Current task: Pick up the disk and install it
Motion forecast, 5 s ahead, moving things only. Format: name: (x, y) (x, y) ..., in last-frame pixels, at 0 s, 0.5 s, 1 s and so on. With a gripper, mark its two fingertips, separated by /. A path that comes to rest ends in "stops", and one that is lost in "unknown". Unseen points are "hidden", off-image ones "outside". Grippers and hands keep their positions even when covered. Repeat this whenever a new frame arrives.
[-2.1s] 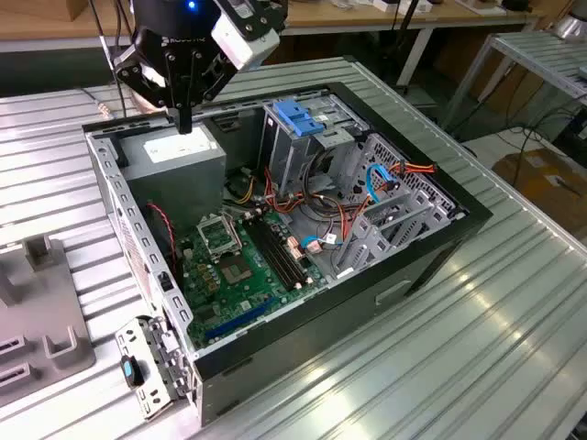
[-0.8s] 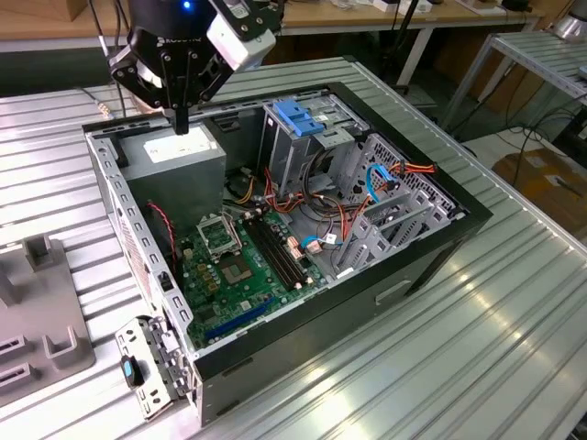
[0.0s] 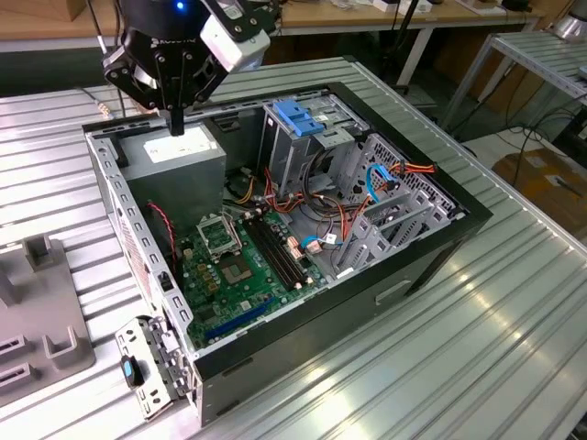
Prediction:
gripper: (176, 133)/(175, 133) (170, 135)/(170, 135) (164, 136)/(163, 136) (160, 137)/(160, 137) (159, 137)/(159, 137) (159, 137)/(159, 138) (155, 138)/(155, 138) (151, 139)/(151, 139) stops

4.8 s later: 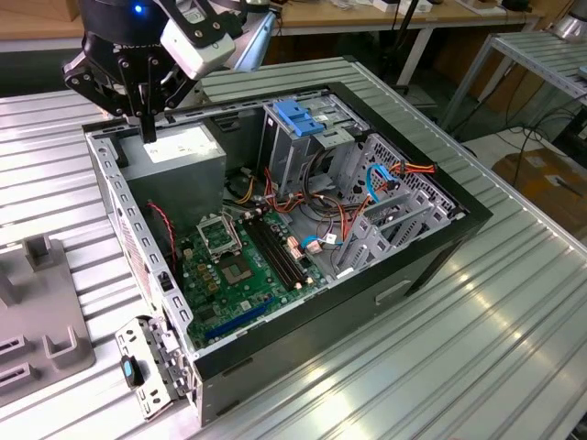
gripper: (149, 140)/(148, 140) (148, 140)/(147, 140) (142, 142)/(141, 142) (135, 143)/(134, 143) (131, 144)/(130, 144) (131, 144)/(130, 144) (130, 144)/(130, 144) (127, 145)/(127, 145) (118, 147)/(118, 147) (105, 151)/(105, 151) (92, 154)/(92, 154)

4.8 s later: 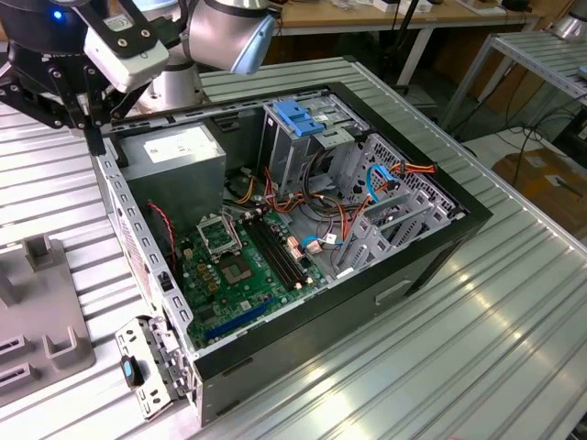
gripper: (96, 153)/(96, 153) (86, 155)/(85, 156) (85, 156)/(84, 156) (77, 158)/(76, 158) (61, 162)/(61, 162) (51, 164)/(50, 164) (44, 166)/(43, 166) (42, 166)/(41, 166) (40, 167)/(39, 167) (34, 168)/(33, 168) (25, 170)/(24, 171)

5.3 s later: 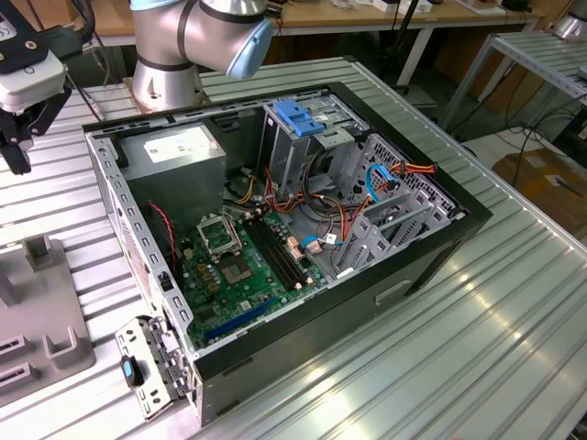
gripper: (21, 171)/(21, 172) (13, 174)/(12, 174) (7, 175)/(6, 175) (3, 176)/(2, 176) outside outside outside outside outside outside outside

